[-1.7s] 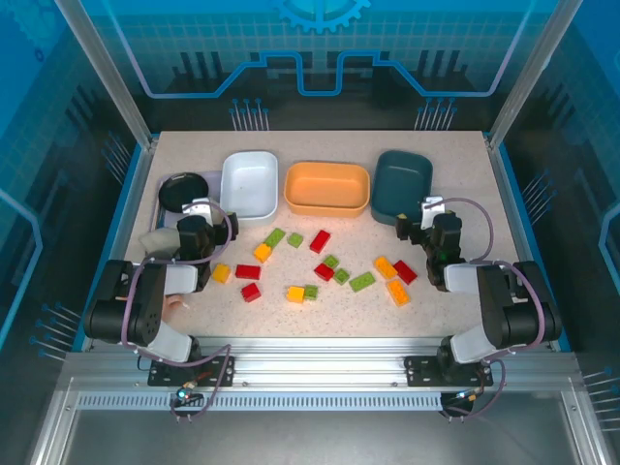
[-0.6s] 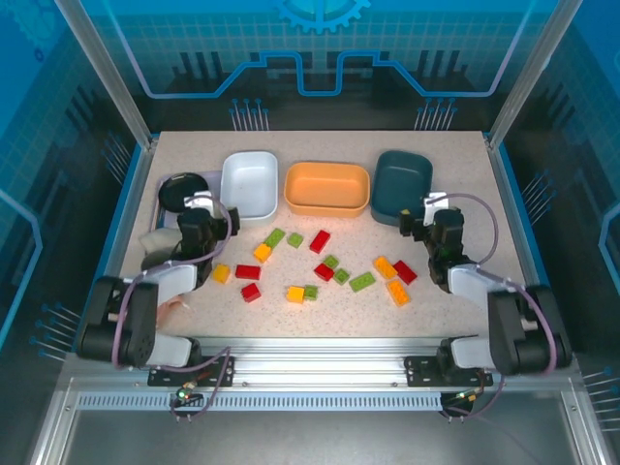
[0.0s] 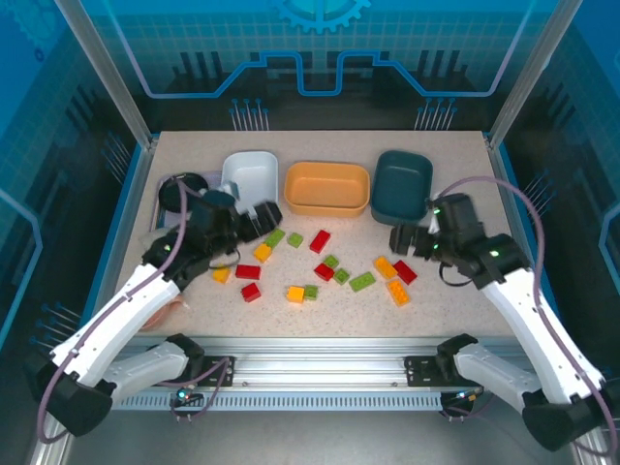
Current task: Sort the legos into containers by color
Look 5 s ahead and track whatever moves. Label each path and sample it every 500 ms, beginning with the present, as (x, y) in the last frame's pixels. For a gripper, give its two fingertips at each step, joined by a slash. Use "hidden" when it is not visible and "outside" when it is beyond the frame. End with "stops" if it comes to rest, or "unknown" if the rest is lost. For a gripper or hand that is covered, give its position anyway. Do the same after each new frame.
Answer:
long orange brick: (397, 292) (397, 292) (396, 292) (393, 253) (392, 206) (395, 195) (395, 195) (395, 195) (395, 195) hidden hidden
small red brick: (251, 292) (251, 292) (251, 292) (251, 292) (251, 292) (251, 292) (251, 292) (252, 292) (255, 280) (257, 229) (255, 193)
robot's left gripper: (245, 226)/(275, 211) (242, 288)/(273, 278) (245, 287)/(275, 276) (246, 282)/(277, 271) (278, 222)/(308, 206) (279, 207)/(309, 189) (227, 284)/(260, 265) (233, 302)/(261, 283) (246, 291)/(257, 285) (248, 212)/(258, 205) (246, 195)/(255, 189)
robot's right gripper: (398, 237)/(435, 242) (391, 296)/(417, 296) (389, 301)/(409, 300) (387, 287)/(395, 285) (388, 194)/(396, 195) (384, 193)/(404, 198) (329, 228)/(356, 218) (316, 270)/(338, 258) (314, 263)/(335, 253) (323, 226)/(348, 221) (331, 227)/(356, 226)

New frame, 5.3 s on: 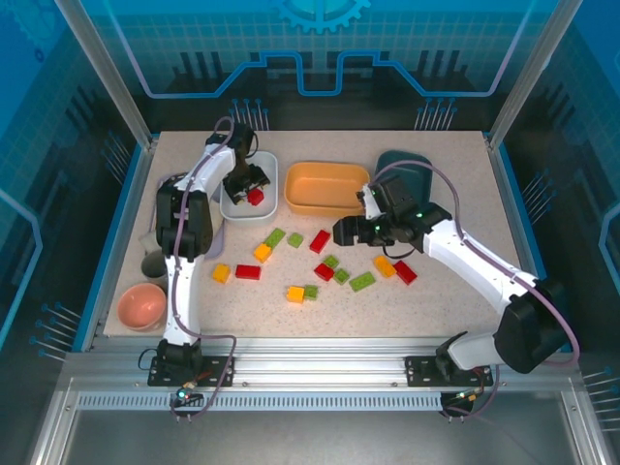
long green brick: (362, 281) (362, 281) (362, 281) (360, 275) (352, 241) (329, 186) (330, 188) stops
robot's left gripper: (242, 201)/(261, 189) (283, 210)/(311, 198) (270, 265)/(297, 256) (268, 269)/(294, 260) (269, 243)/(296, 232) (266, 204)/(292, 187) (248, 218)/(276, 200) (234, 274)/(265, 258) (241, 280)/(257, 256) (243, 284)/(253, 264) (245, 274)/(250, 264)
robot's right gripper: (338, 236)/(364, 236) (379, 269)/(396, 283) (359, 273)/(375, 289) (359, 276)/(368, 286) (348, 229)/(356, 234) (325, 180)/(332, 183) (317, 178)/(337, 183) (294, 229)/(319, 221) (293, 244)/(316, 234) (296, 245)/(318, 235) (302, 240)/(324, 231)

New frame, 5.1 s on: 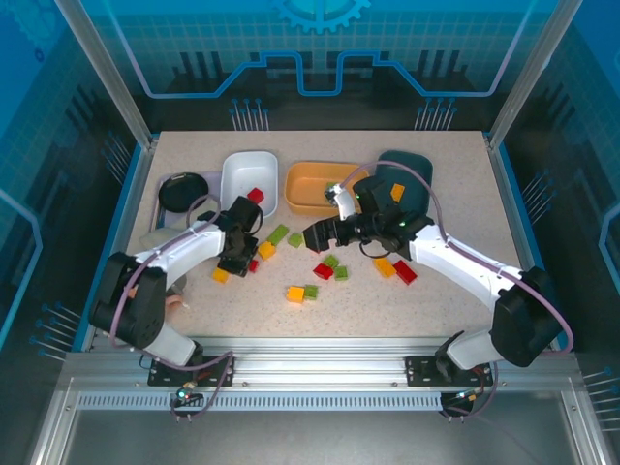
long red brick: (247, 264) (249, 191) (260, 179) stops
long orange brick: (385, 266) (385, 266) (385, 266) (385, 266) (385, 266) (384, 261) (397, 220) (413, 192) hidden hidden (415, 197)
robot's left gripper: (243, 269)/(248, 259) (244, 188)/(251, 179) (252, 185)/(265, 170) (266, 192)/(290, 171) (284, 262)/(311, 250) (288, 259)/(314, 248) (304, 238)/(331, 227) (315, 214)/(342, 200) (296, 231)/(325, 219) (310, 228)/(332, 228) (311, 240)/(325, 243)
robot's right gripper: (304, 237)/(326, 229) (306, 183)/(329, 183) (319, 176)/(345, 178) (361, 241)/(389, 236) (367, 269)/(390, 258) (375, 269)/(385, 265) (388, 209)/(398, 207) (405, 189)/(418, 191) (387, 172)/(407, 175) (372, 238)/(394, 239) (375, 251)/(395, 254)

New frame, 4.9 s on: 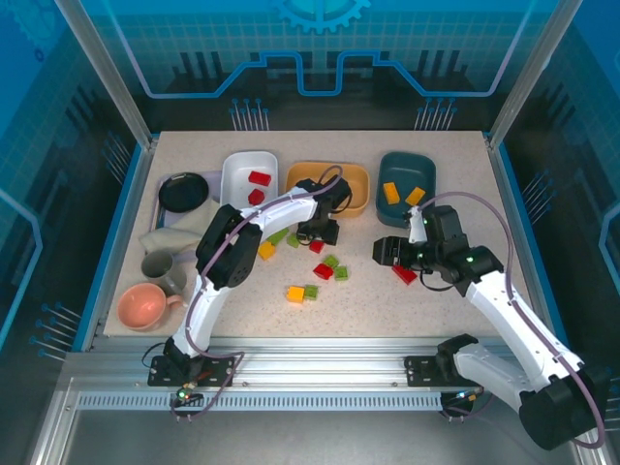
long red brick: (319, 242) (312, 229) (280, 211) (249, 194) (239, 193) (236, 196) (235, 197) hidden hidden hidden (235, 197)
small green brick: (295, 239) (295, 239) (295, 239) (295, 239) hidden hidden hidden hidden (348, 196) stops
robot's left gripper: (309, 239)/(327, 243) (306, 226)/(316, 227) (245, 184)/(255, 181) (236, 188)/(248, 186) (229, 193)/(253, 186) (231, 233)/(255, 215) (232, 265)/(252, 244) (269, 245)/(290, 228) (263, 247)/(286, 230) (263, 250)/(287, 236) (291, 260)/(316, 251)
robot's right gripper: (375, 250)/(395, 253) (363, 241)/(384, 242) (312, 206)/(332, 203) (307, 214)/(327, 212) (289, 246)/(309, 235) (289, 250)/(304, 236) (293, 244)/(300, 238) (340, 178)/(349, 177) (334, 192)/(351, 190) (351, 187)/(371, 183) (386, 245)/(407, 244)

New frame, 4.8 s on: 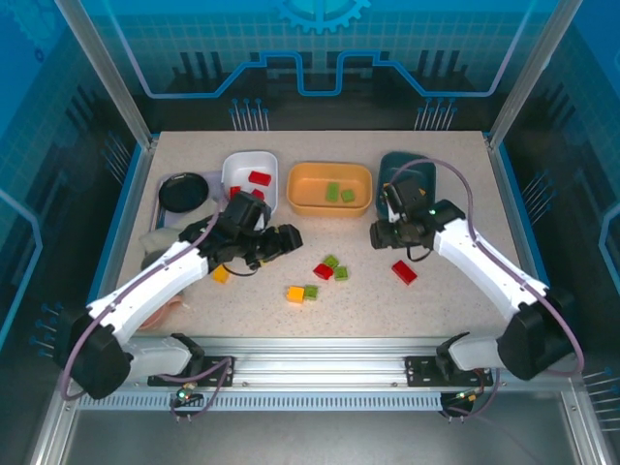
long red brick: (405, 272) (405, 272) (405, 272) (402, 273) (403, 274) (395, 267) (280, 187) (244, 175) (246, 179) stops
robot's left gripper: (275, 256)/(299, 244) (331, 255)/(355, 245) (381, 281)/(405, 268) (393, 279)/(413, 263) (395, 280)/(405, 270) (384, 266)/(393, 259) (276, 189)/(283, 181) (240, 175)/(247, 169) (234, 183)/(246, 174) (233, 168)/(253, 153) (208, 263)/(233, 245)
robot's right gripper: (378, 237)/(399, 235) (392, 243)/(413, 244) (410, 251)/(433, 251) (413, 259)/(436, 260) (424, 263)/(449, 265) (419, 262)/(443, 263) (342, 244)/(363, 236) (304, 213)/(324, 208) (305, 210)/(324, 206) (325, 233)/(345, 227) (292, 295)/(304, 272)

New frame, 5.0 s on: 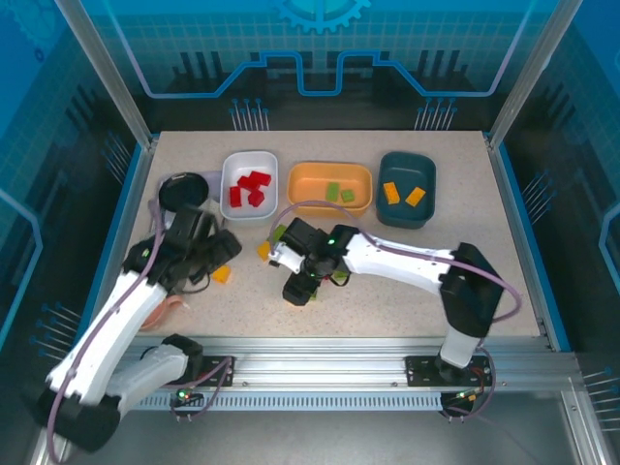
small orange brick: hidden hidden (305, 272) (352, 222) (401, 200) (398, 208) hidden hidden hidden hidden hidden
long green brick: (277, 234) (277, 234) (277, 234) (277, 234) (277, 234) (277, 234) (277, 234) (277, 235) (278, 236) (283, 226) (302, 191)
robot's left gripper: (208, 264)/(233, 246) (191, 286)/(216, 266) (195, 283)/(219, 262) (250, 249)/(273, 234) (289, 227)/(314, 215) (280, 229)/(306, 219) (268, 228)/(294, 229) (267, 231)/(291, 235) (276, 237)/(289, 240) (274, 235)/(284, 236) (309, 175)/(319, 174)
robot's right gripper: (292, 295)/(304, 272) (289, 302)/(297, 281) (292, 296)/(296, 285) (365, 194)/(375, 191) (393, 202)/(406, 203) (381, 190)/(400, 190) (335, 230)/(354, 228) (342, 233)/(362, 231) (343, 234)/(363, 233) (345, 233)/(365, 232) (353, 197)/(374, 200)

